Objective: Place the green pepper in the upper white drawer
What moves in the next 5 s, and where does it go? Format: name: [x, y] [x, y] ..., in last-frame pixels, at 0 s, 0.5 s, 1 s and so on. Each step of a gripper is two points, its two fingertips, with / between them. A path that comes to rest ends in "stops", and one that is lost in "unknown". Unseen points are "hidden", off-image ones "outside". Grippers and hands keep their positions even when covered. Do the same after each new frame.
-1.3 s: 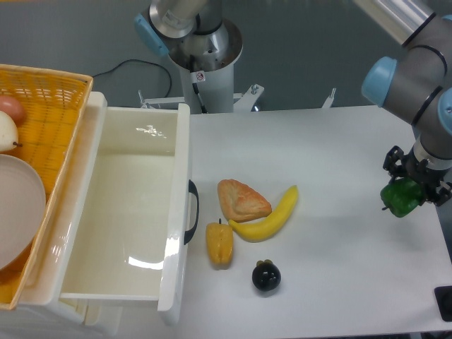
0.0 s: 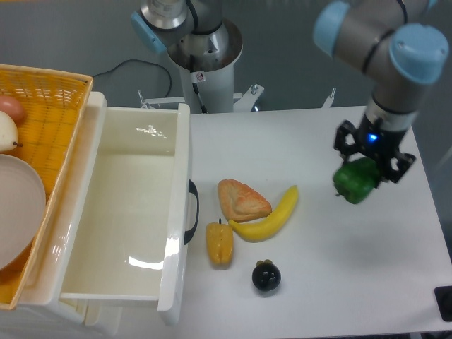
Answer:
green pepper: [357, 180] [316, 159] [269, 150] [214, 155] [164, 175] [138, 189] [133, 194] [134, 200] [140, 221] [153, 238] [154, 239]
gripper: [363, 182]/[352, 176] [323, 160]/[311, 153] [278, 152]/[265, 145] [222, 157]/[211, 149] [173, 176]/[163, 167] [147, 192]/[138, 182] [144, 195]/[134, 184] [144, 205]/[128, 185] [155, 212]/[130, 182] [156, 210]/[128, 178] [211, 190]/[165, 172]

